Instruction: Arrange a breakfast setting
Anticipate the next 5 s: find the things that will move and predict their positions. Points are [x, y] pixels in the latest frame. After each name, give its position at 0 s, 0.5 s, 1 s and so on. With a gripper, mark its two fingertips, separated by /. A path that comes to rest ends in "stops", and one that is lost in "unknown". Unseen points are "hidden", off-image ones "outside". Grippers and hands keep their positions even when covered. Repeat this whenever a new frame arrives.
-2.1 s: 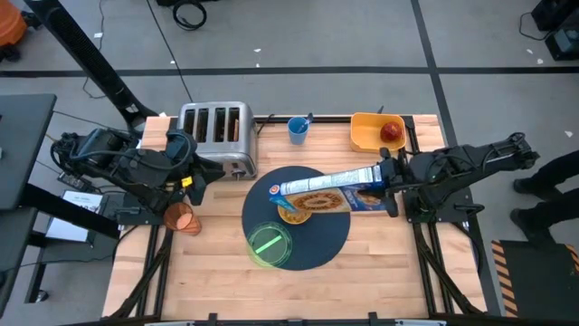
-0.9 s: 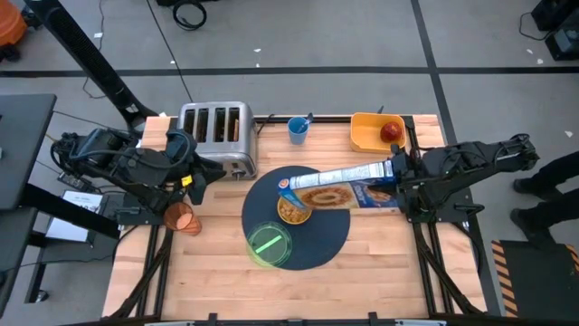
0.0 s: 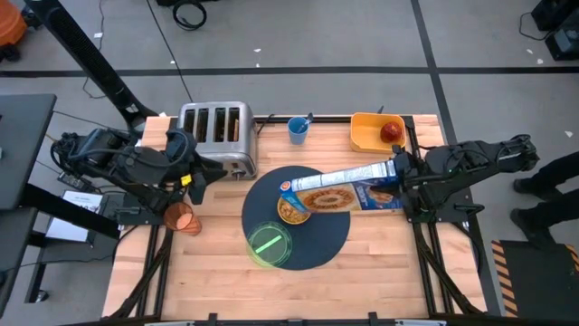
blue cereal box: [342, 187] [347, 187] [353, 187] [365, 176] [381, 144] [360, 135] [345, 131] [319, 156] [289, 188] [244, 231] [188, 280]
robot's left gripper: [224, 166]/[228, 172] [230, 162]/[233, 169] [232, 155]/[234, 162] [231, 137]/[231, 146] [260, 150]/[261, 164] [310, 156]/[311, 184] [318, 146]/[319, 167] [312, 139]/[313, 147] [263, 159]/[261, 168] [234, 230]/[231, 239] [184, 262]/[178, 269]
robot's right gripper: [369, 188]/[368, 178] [370, 188]/[368, 179] [379, 187]/[377, 178] [400, 177]/[395, 167] [428, 156]/[420, 144] [399, 160]/[392, 147] [387, 160]/[382, 146] [369, 166]/[365, 145] [361, 191]/[357, 162] [350, 187]/[357, 158] [307, 190]/[327, 164]

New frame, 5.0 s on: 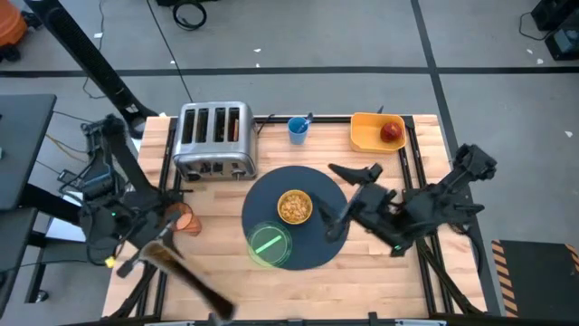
blue cereal box: [188, 280] [181, 285] [176, 291] [171, 292] [170, 288] stops
robot's left gripper: [184, 262]/[178, 269] [174, 267]/[168, 273] [170, 273]/[161, 280] [160, 272]/[141, 286] [140, 262]/[116, 274] [169, 218]/[155, 236] [217, 174]/[221, 188] [221, 190]/[232, 197] [187, 214]/[200, 219] [185, 223]/[198, 226] [192, 225]/[193, 225]
robot's right gripper: [307, 190]/[327, 164] [290, 187]/[315, 168] [292, 183]/[318, 166] [294, 190]/[320, 172] [294, 193]/[319, 174] [275, 189]/[298, 165] [258, 195]/[265, 165] [314, 197]/[314, 169] [323, 190]/[324, 163] [318, 187]/[320, 161] [318, 186]/[320, 160]

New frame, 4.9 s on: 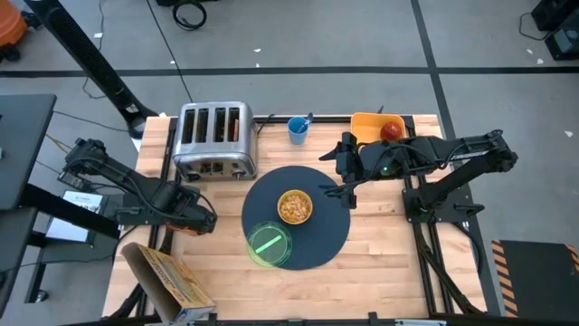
translucent orange cup: [183, 219] [183, 223] hidden hidden [293, 172] [313, 166] [316, 167] [317, 167] stops
robot's left gripper: [191, 225]/[195, 225] [193, 229]/[193, 229] [217, 221]/[217, 221] [254, 200]/[255, 201] [285, 173]/[285, 174] [307, 171]/[307, 172] [307, 168]/[306, 168] [307, 171]/[307, 172] [308, 173]/[307, 174] [313, 174]/[311, 178] [319, 168]/[316, 177]
robot's right gripper: [317, 187]/[319, 160] [334, 172]/[337, 145] [343, 174]/[345, 147] [345, 176]/[349, 151] [349, 186]/[356, 164] [360, 195]/[368, 175] [359, 199]/[368, 179] [353, 205]/[361, 185] stops

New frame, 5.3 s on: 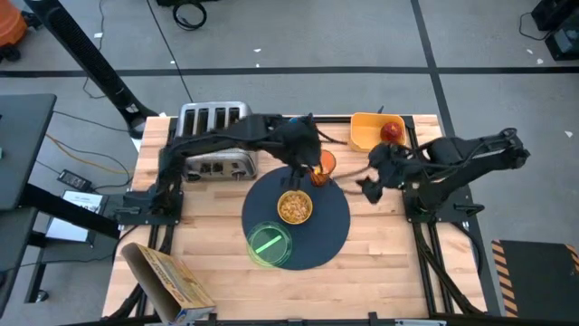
red apple: [391, 132] hidden [391, 132] [391, 132] [390, 132] [389, 131] [387, 130] [387, 130] hidden [342, 115] [280, 140]
robot's left gripper: [312, 162]/[310, 172] [282, 164]/[280, 176] [226, 183]/[222, 197] [216, 177]/[215, 190] [209, 179]/[208, 190] [203, 180]/[202, 190] [203, 181]/[202, 191] [202, 181]/[201, 191] [200, 174]/[200, 183] [205, 159]/[207, 167] [206, 154]/[209, 162]
robot's right gripper: [356, 182]/[369, 166] [370, 128]/[391, 130] [383, 125]/[400, 135] [391, 122]/[401, 134] [397, 126]/[404, 134] [394, 127]/[399, 132] [394, 126]/[397, 128] [394, 125]/[394, 125] [384, 118]/[384, 118] [347, 111]/[347, 111] [285, 133]/[286, 133]

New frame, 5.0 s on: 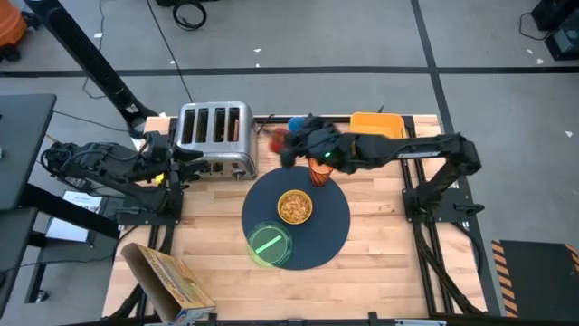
red apple: [280, 140] [262, 175] [264, 179] stops
robot's right gripper: [285, 133]/[286, 133] [263, 168]/[264, 168] [262, 174]/[263, 174] [266, 177]/[266, 176] [265, 178]/[268, 176] [264, 175]/[270, 171] [276, 140]/[287, 136] [310, 110]/[321, 108] [307, 117]/[316, 115] [308, 116]/[313, 115] [308, 116]/[311, 116]

